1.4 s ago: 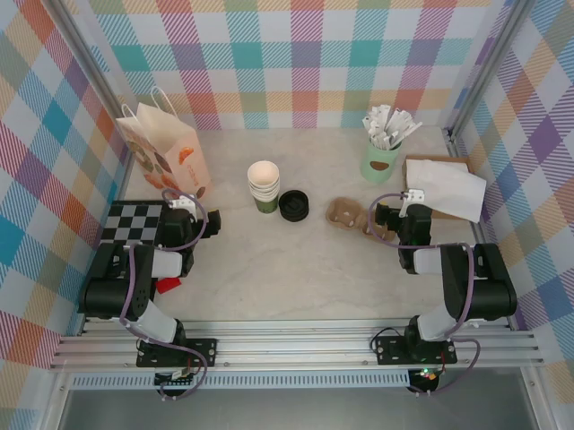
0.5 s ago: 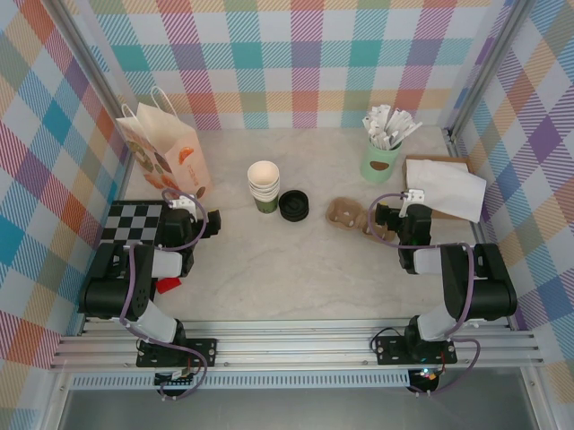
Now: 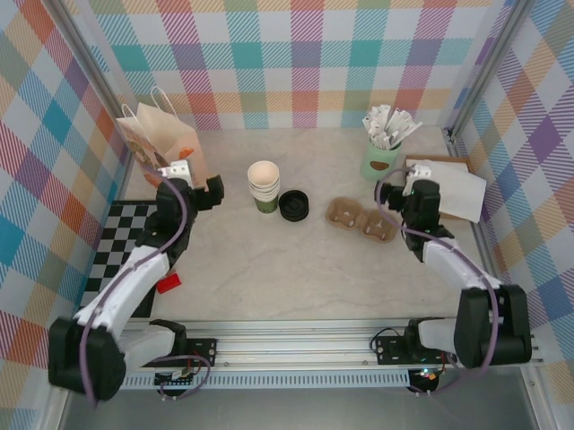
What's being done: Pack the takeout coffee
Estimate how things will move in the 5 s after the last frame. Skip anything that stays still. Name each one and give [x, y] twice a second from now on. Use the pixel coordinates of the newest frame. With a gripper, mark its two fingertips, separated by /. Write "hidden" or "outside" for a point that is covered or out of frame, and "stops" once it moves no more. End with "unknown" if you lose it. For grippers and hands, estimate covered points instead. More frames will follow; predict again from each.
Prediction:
green paper cup: [264, 180] [264, 180] [264, 180] [263, 180] [264, 180] [265, 176] [260, 164] [255, 155] [267, 222] [279, 243] [281, 245]
stack of paper cups: [265, 189] [265, 189] [265, 189] [264, 189] [264, 189] [264, 189] [256, 187] stops
robot's left gripper: [180, 183]/[214, 178] [219, 186]/[248, 178] [239, 172]/[257, 170] [245, 175]/[249, 175] [247, 176]/[247, 176] [252, 170]/[252, 170] [244, 160]/[244, 160] [240, 148]/[240, 148] [248, 212]/[248, 212] [265, 235]/[265, 235] [266, 237]/[266, 237]
robot's right gripper: [384, 182]/[416, 186] [336, 168]/[363, 175] [325, 182]/[352, 190] [325, 184]/[352, 191] [325, 185]/[353, 193] [323, 186]/[351, 194] [314, 183]/[340, 189] [302, 191]/[323, 192] [294, 195]/[311, 192] [297, 198]/[310, 195] [298, 199]/[308, 197]

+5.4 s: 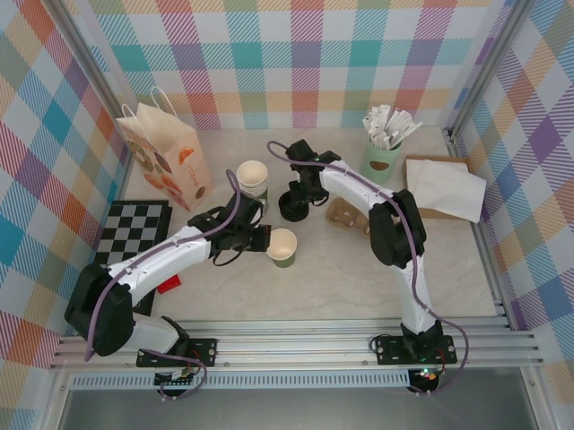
black cup lid: [293, 203] [294, 203] [294, 203] [294, 203] [294, 203] [294, 203] [295, 203] [296, 197] [292, 195] [288, 194] [286, 191]
robot's left gripper: [267, 240]/[267, 240] [269, 238]/[271, 238] [267, 237]/[273, 238] [264, 232]/[275, 233] [261, 230]/[274, 232] [248, 225]/[277, 227] [236, 225]/[268, 225] [234, 225]/[266, 222] [254, 211]/[280, 206] [264, 189]/[284, 188] [279, 191]/[280, 191]
robot's right gripper: [298, 200]/[308, 197] [303, 203]/[309, 201] [304, 202]/[310, 200] [304, 198]/[310, 197] [303, 199]/[311, 196] [303, 199]/[311, 196] [304, 201]/[310, 199] [308, 194]/[310, 193] [309, 182]/[310, 182] [297, 181]/[298, 181] [291, 184]/[298, 179]

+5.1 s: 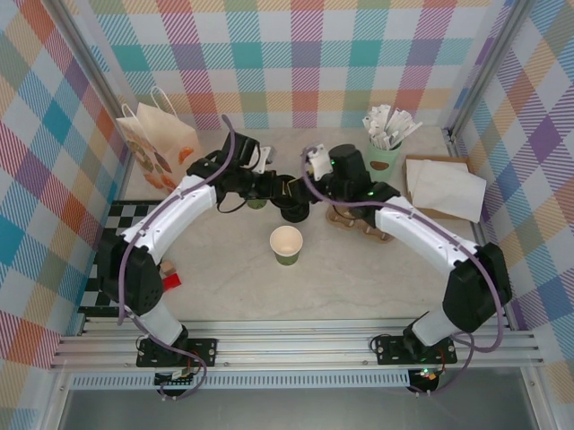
black cup lid: [285, 191] [285, 184] [286, 181] [288, 182] [291, 179] [273, 182] [266, 184] [267, 184] [268, 188] [263, 185] [258, 184]
robot's left gripper: [279, 190]/[281, 190] [279, 179]/[281, 179] [280, 179]/[283, 179] [270, 182]/[281, 183] [250, 173]/[272, 170] [246, 175]/[268, 165] [245, 181]/[263, 173] [249, 183]/[258, 180] [253, 184]/[256, 183] [256, 189]/[257, 188] [240, 186]/[240, 186]
robot's right gripper: [291, 183]/[306, 175] [293, 183]/[309, 183] [288, 180]/[298, 183] [292, 182]/[295, 183] [298, 177]/[300, 175] [272, 174]/[272, 170] [267, 184]/[267, 184] [266, 188]/[266, 188] [266, 189]/[267, 189] [271, 195]/[270, 192] [297, 216]/[310, 178]

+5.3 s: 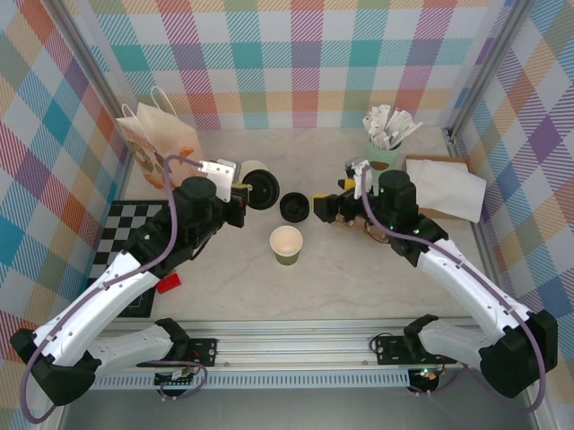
green paper cup: [286, 245] [286, 245] [286, 245] [287, 245] [288, 245] [288, 244] [289, 244] [288, 244] [290, 244] [296, 245] [299, 245]
black cup lid: [260, 189] [273, 211] [281, 233] [285, 239] [287, 239] [288, 239] [289, 238] [288, 238] [290, 239] [296, 240] [299, 240]
robot's left gripper: [245, 187]/[245, 187] [267, 206]/[267, 206] [267, 235]/[267, 235] [274, 235]/[274, 235] [276, 234]/[276, 234] [278, 234]/[278, 234] [279, 233]/[279, 233] [277, 235]/[277, 235] [277, 232]/[277, 232] [289, 231]/[289, 231] [291, 230]/[291, 230]
robot's right gripper: [312, 198]/[337, 183] [305, 211]/[326, 214] [303, 235]/[318, 242] [302, 239]/[313, 244] [301, 240]/[312, 245] [302, 241]/[312, 245] [302, 240]/[310, 244] [302, 243]/[308, 246] [303, 233]/[313, 239] [306, 223]/[314, 230] [309, 231]/[312, 234]

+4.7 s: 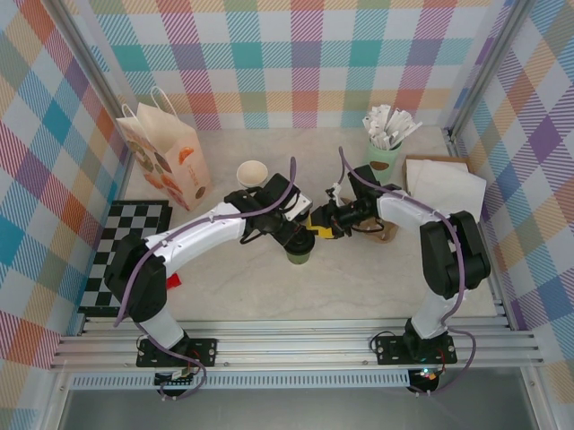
robot's left gripper: [291, 230]/[291, 230] [291, 231]/[291, 231] [291, 230]/[291, 230] [291, 231]/[291, 231] [292, 231]/[292, 231] [289, 230]/[289, 230] [292, 231]/[292, 231] [286, 232]/[286, 232] [270, 233]/[270, 233] [286, 227]/[286, 227] [286, 225]/[297, 227]
robot's right gripper: [307, 228]/[313, 234] [309, 232]/[312, 235] [311, 226]/[316, 231] [312, 234]/[317, 237] [310, 237]/[314, 240] [307, 225]/[312, 230] [303, 226]/[309, 231] [309, 236]/[318, 239] [304, 224]/[322, 233] [313, 227]/[335, 226] [318, 237]/[340, 230]

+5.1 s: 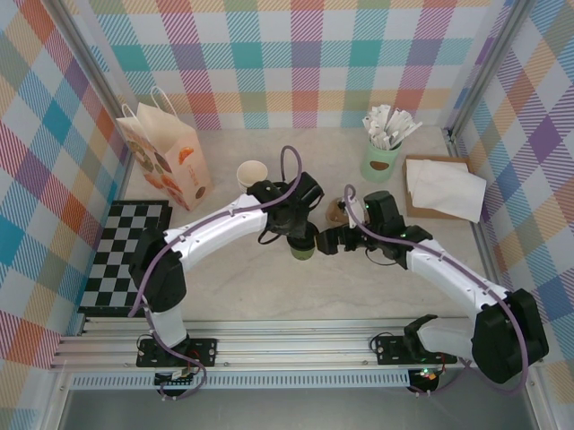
green paper cup: [302, 241] [302, 241] [302, 241] [313, 229] [322, 206] [330, 175] [333, 160] [334, 160] [334, 160] [334, 160] hidden
black cup lid: [302, 236] [302, 236] [302, 236] [313, 223] [322, 199] [330, 168] [333, 153] stops
stack of black lids: hidden [294, 207] [294, 207] [294, 207] [294, 207] [294, 207] [297, 200] [300, 191] stops
brown cardboard cup carrier: [361, 219] [361, 219] [361, 219] [363, 219] [366, 218] [370, 214] stops
robot's left gripper: [284, 225]/[297, 228] [231, 211]/[267, 213] [234, 224]/[268, 223] [238, 226]/[272, 225] [245, 225]/[278, 223] [279, 238]/[304, 239] [298, 221]/[320, 223] [297, 211]/[323, 214] [255, 233]/[284, 235] [243, 234]/[271, 234] [228, 227]/[254, 224]
robot's right gripper: [316, 240]/[338, 231] [300, 246]/[320, 229] [294, 247]/[313, 232] [302, 236]/[319, 228] [321, 203]/[342, 201] [322, 163]/[344, 165] [322, 154]/[345, 160] [323, 155]/[349, 162] [332, 148]/[359, 154] [332, 154]/[359, 157] [259, 169]/[280, 172]

